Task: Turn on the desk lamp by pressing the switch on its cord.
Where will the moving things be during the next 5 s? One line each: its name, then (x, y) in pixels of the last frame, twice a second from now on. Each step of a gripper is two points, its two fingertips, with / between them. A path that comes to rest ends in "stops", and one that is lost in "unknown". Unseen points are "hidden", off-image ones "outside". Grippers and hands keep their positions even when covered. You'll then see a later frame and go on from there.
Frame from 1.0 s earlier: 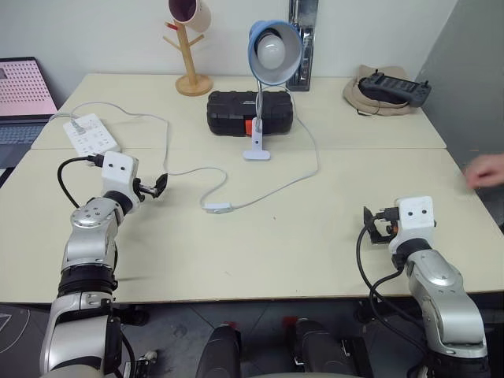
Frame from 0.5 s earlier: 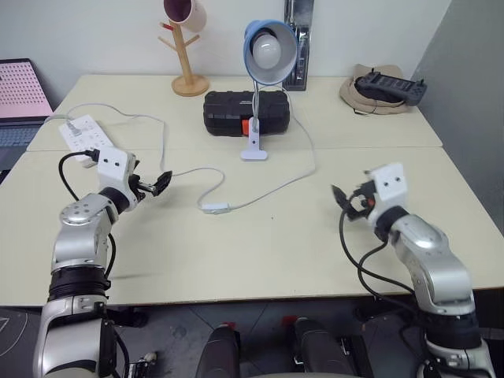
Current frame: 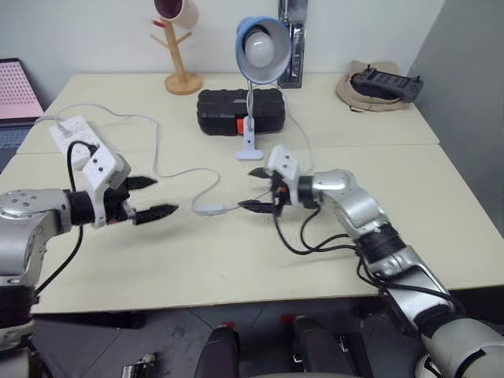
white inline cord switch: (210, 209) (218, 208) (210, 209) (211, 209) (214, 209) (240, 197) (284, 178) (294, 178) (293, 177) (294, 175) (289, 180)
left gripper: (179, 206)/(157, 181) (192, 216)/(183, 183) (207, 219)/(210, 190) (206, 222)/(209, 200) (209, 217)/(208, 204) (237, 207)/(235, 199) (282, 193)/(279, 189) (294, 197)/(291, 193) (292, 195)/(289, 192) (293, 196)/(291, 192) (288, 198)/(285, 194)
right gripper: (238, 204)/(247, 173) (254, 204)/(266, 174) (280, 242)/(299, 217) (283, 234)/(305, 211) (287, 232)/(309, 210) (295, 217)/(312, 202) (308, 192)/(314, 188) (293, 178)/(297, 177) (286, 179)/(291, 178) (286, 183)/(290, 181) (288, 189)/(295, 186)

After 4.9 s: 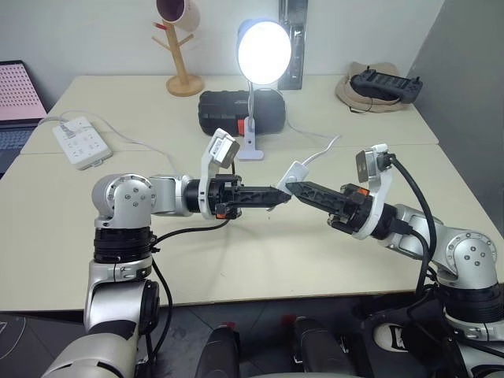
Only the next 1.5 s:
white inline cord switch: (292, 178) (276, 189) (271, 200) (270, 204)
left gripper: (291, 197)/(289, 194) (273, 204)/(269, 195) (266, 208)/(265, 196) (264, 212)/(266, 197)
right gripper: (285, 185)/(290, 183) (302, 204)/(317, 198) (312, 224)/(338, 211) (314, 232)/(345, 216)

